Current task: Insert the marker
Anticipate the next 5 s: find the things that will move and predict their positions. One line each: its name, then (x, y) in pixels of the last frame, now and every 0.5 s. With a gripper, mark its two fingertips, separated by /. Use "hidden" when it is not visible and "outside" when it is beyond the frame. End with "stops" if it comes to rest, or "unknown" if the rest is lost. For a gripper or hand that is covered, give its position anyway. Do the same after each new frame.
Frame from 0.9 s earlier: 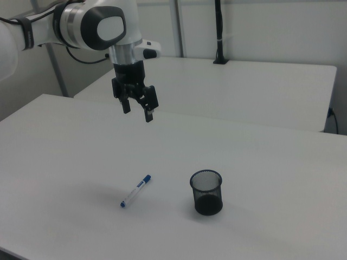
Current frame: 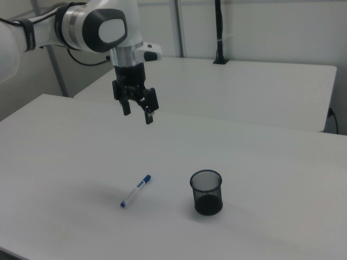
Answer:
blue and white marker: (136, 191) (136, 191) (136, 191) (136, 191) (135, 190) (133, 188) (132, 186) (150, 164) (171, 141) (194, 141) (202, 148)
gripper: (150, 123)/(129, 115) (151, 126)/(131, 118) (159, 146)/(141, 137) (151, 176)/(134, 167) (145, 185)/(130, 178) (141, 184)/(136, 182) (142, 182)/(138, 180) (157, 146)/(153, 144) (182, 128)/(179, 126) (206, 127)/(202, 125) (215, 144)/(212, 142)

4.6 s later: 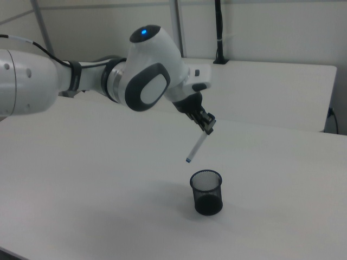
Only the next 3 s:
blue and white marker: (200, 142) (203, 150) (206, 158) (210, 166) (210, 176) (210, 187) (210, 188)
gripper: (210, 131)/(207, 129) (219, 147)/(216, 144) (224, 147)/(220, 145) (219, 157)/(216, 155) (222, 164)/(208, 154) (198, 157)/(179, 145) (156, 133)/(136, 126)

